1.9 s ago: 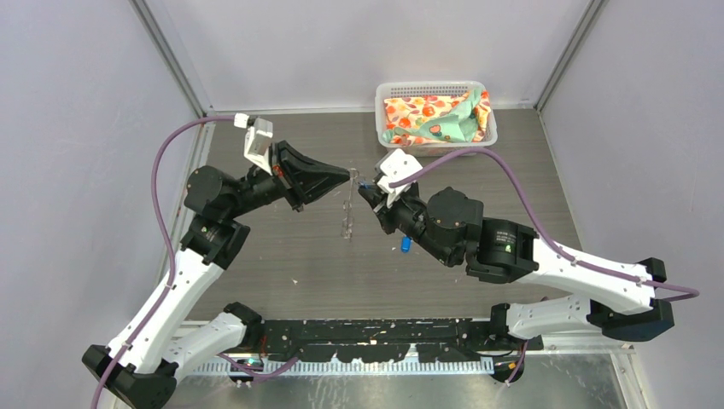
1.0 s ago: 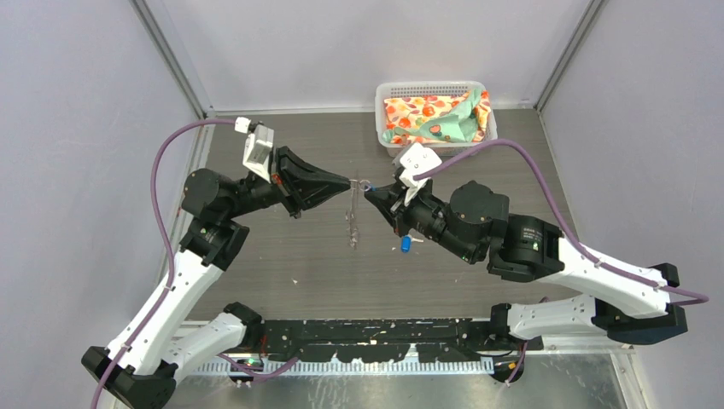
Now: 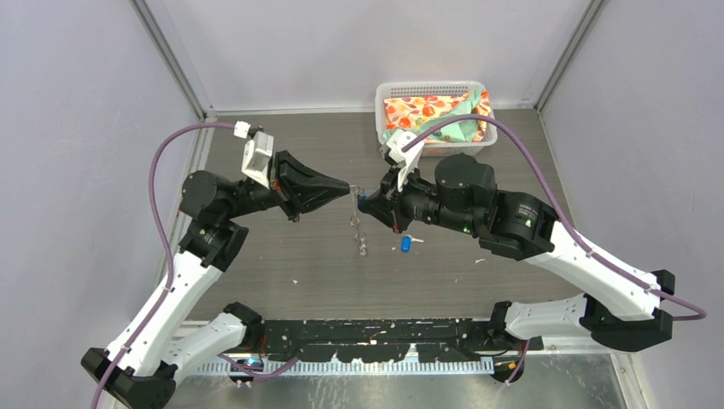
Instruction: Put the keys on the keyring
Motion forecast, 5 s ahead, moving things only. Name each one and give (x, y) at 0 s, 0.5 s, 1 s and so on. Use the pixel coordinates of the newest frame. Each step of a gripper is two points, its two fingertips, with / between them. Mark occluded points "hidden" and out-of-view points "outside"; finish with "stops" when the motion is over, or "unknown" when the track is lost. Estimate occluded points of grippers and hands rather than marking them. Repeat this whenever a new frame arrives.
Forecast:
large flat metal keyring: (359, 219) (362, 221) (359, 221) (355, 221) (356, 221) (360, 222) (362, 221) (363, 218) (364, 215) (366, 226) (360, 243)
key with blue tag: (361, 199) (362, 204) (360, 206) (358, 208) hidden hidden hidden hidden hidden hidden (347, 243)
robot's left gripper: (348, 184)/(348, 185) (348, 186)/(348, 187) (348, 192)/(348, 193) (347, 195)/(347, 195) (347, 194)/(347, 195) (349, 196)/(348, 219) (352, 203)/(349, 222) (351, 216)/(350, 222) (350, 222)/(350, 223) (349, 225)/(349, 226) (338, 240)/(337, 241)
robot's right gripper: (362, 203)/(362, 203) (367, 216)/(380, 197) (361, 198)/(370, 179) (351, 202)/(354, 192) (352, 203)/(352, 203) (360, 201)/(360, 201) (359, 220)/(359, 220) (353, 224)/(353, 224) (352, 228)/(353, 226) (377, 227)/(386, 203) (356, 228)/(367, 207)

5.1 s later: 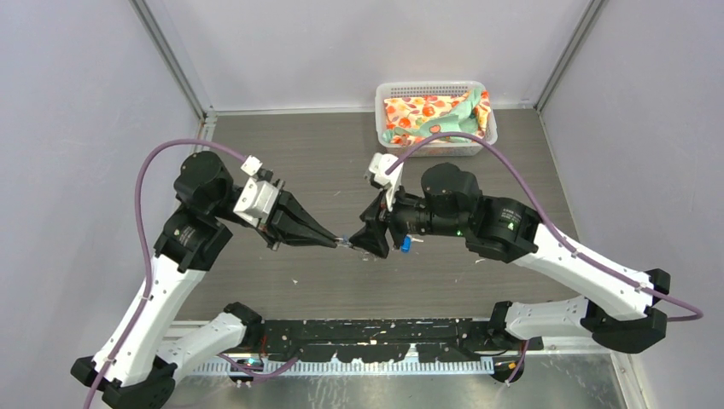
large flat metal keyring: (358, 247) (325, 260) (333, 261) (340, 256) (345, 244) (343, 269) (345, 261) (344, 261) (338, 272) (337, 278) (343, 251)
key with blue tag: (347, 243) (346, 246) (350, 242) (352, 238) (353, 236) (345, 249) (345, 251) (345, 255) (342, 263) (341, 267) (344, 244)
robot's left gripper: (337, 241)/(337, 242) (336, 237)/(336, 238) (339, 235)/(339, 236) (340, 230)/(340, 230) (344, 227)/(343, 228) (339, 241)/(338, 242) (338, 241)/(338, 242) (337, 244)/(337, 245) (332, 253)/(332, 254) (332, 252)/(332, 253) (342, 220)/(336, 246)
robot's right gripper: (350, 241)/(359, 218) (341, 260)/(348, 241) (349, 244)/(355, 231) (353, 244)/(362, 228) (368, 259)/(388, 221) (359, 254)/(369, 215) (337, 275)/(342, 235) (355, 256)/(365, 213) (346, 265)/(343, 218) (352, 274)/(347, 247) (352, 248)/(352, 248)

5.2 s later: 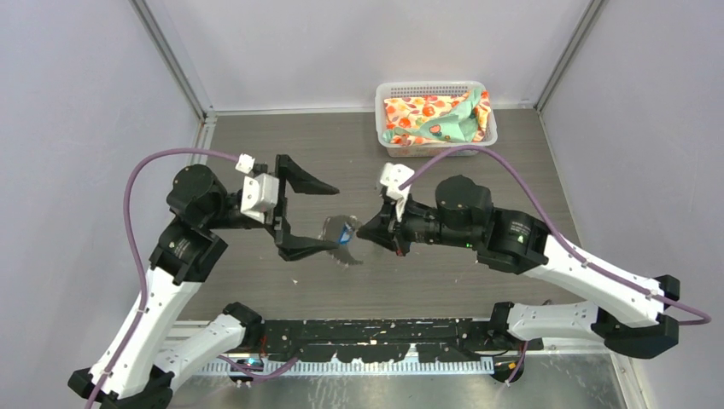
large flat metal keyring: (345, 240) (360, 187) (361, 166) (359, 165) (357, 167) (356, 170) (355, 181) (354, 197) (354, 213) (357, 230) (335, 259)
key with blue tag: (345, 235) (369, 179) (371, 156) (370, 156) (368, 159) (368, 161) (372, 177) (378, 200) (381, 211) hidden hidden
robot's left gripper: (339, 191)/(338, 242) (312, 198)/(326, 241) (318, 189)/(328, 213) (321, 192)/(329, 207) (327, 194)/(334, 208) (328, 196)/(329, 197) (323, 205)/(323, 206) (322, 198)/(322, 198) (327, 184)/(327, 185) (338, 231)/(338, 231) (334, 238)/(334, 239)
robot's right gripper: (358, 230)/(358, 230) (391, 172)/(391, 172) (380, 159)/(380, 159) (380, 159)/(380, 159) (377, 162)/(377, 162) (376, 164)/(376, 164) (383, 172)/(387, 172) (382, 180)/(398, 183) (384, 211)/(404, 207) (355, 237)/(365, 217) (352, 245)/(355, 227)

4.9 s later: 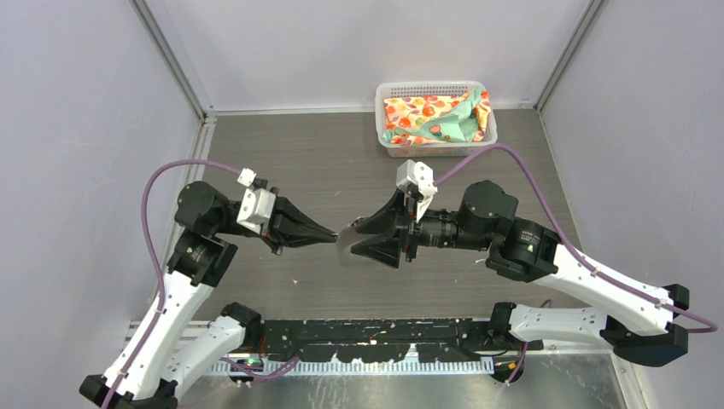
large flat metal keyring: (360, 243) (325, 278) (352, 273) (333, 270) (341, 280) (355, 291) (351, 293) (331, 281) (321, 283) (342, 279) (333, 273)
key with blue tag: hidden (312, 296) (388, 285) (342, 277) (354, 292) (395, 312) (386, 312) (332, 287) (303, 286) (361, 289) (337, 296)
robot's left gripper: (336, 236)/(336, 237) (330, 244)/(330, 245) (328, 246)/(328, 247) (330, 247)/(330, 248) (330, 250)/(330, 251) (329, 244)/(325, 265) (330, 241)/(327, 257) (330, 253)/(326, 266) (329, 256)/(328, 260) stops
robot's right gripper: (352, 246)/(355, 228) (352, 248)/(355, 229) (346, 261)/(347, 236) (329, 262)/(330, 246) (327, 253)/(327, 253) (339, 265)/(339, 265) (333, 266)/(333, 266) (327, 264)/(327, 264) (324, 261)/(324, 261) (328, 275)/(333, 250) (359, 264)/(367, 231)

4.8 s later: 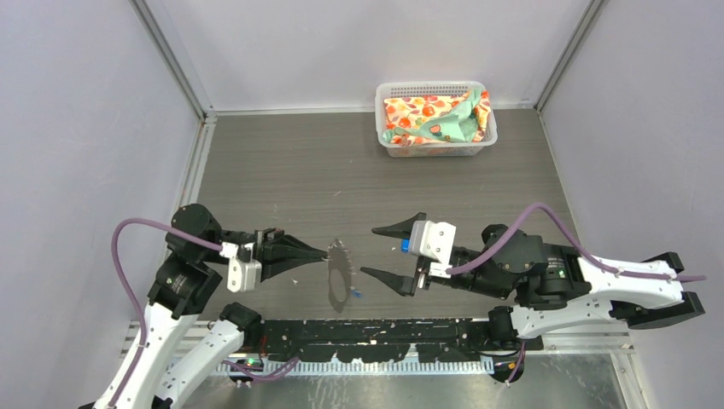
large flat metal keyring: (339, 276) (319, 267) (320, 265) (333, 278) (318, 276) (317, 273) (321, 275) (326, 278) (331, 281) stops
key with blue tag: (355, 294) (300, 299) (273, 291) (338, 302) (299, 289) hidden hidden hidden (330, 291) (355, 301) (350, 303)
robot's right gripper: (360, 266)/(369, 231) (350, 269)/(355, 243) (323, 266)/(325, 247) (325, 256)/(325, 250) (328, 264)/(329, 248) (323, 260)/(324, 255) (325, 258)/(325, 258) (334, 255)/(334, 255) (327, 256)/(327, 256) (323, 256)/(323, 256) (336, 259)/(341, 240)

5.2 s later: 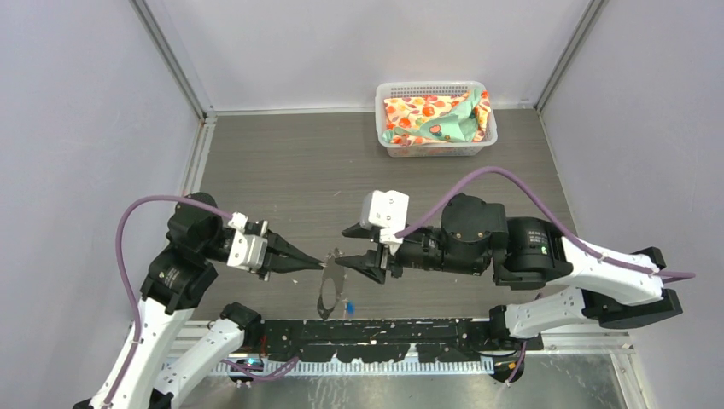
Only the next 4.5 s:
key with blue tag: (350, 307) (314, 306) (323, 298) (330, 301) (339, 302) (344, 295) (348, 296) (338, 303) (346, 317) (364, 300)
robot's right gripper: (336, 257)/(341, 232) (329, 270)/(330, 257) (322, 267)/(323, 254) (321, 269)/(322, 256) (323, 263)/(323, 263) (332, 257)/(332, 257) (322, 263)/(322, 263) stops

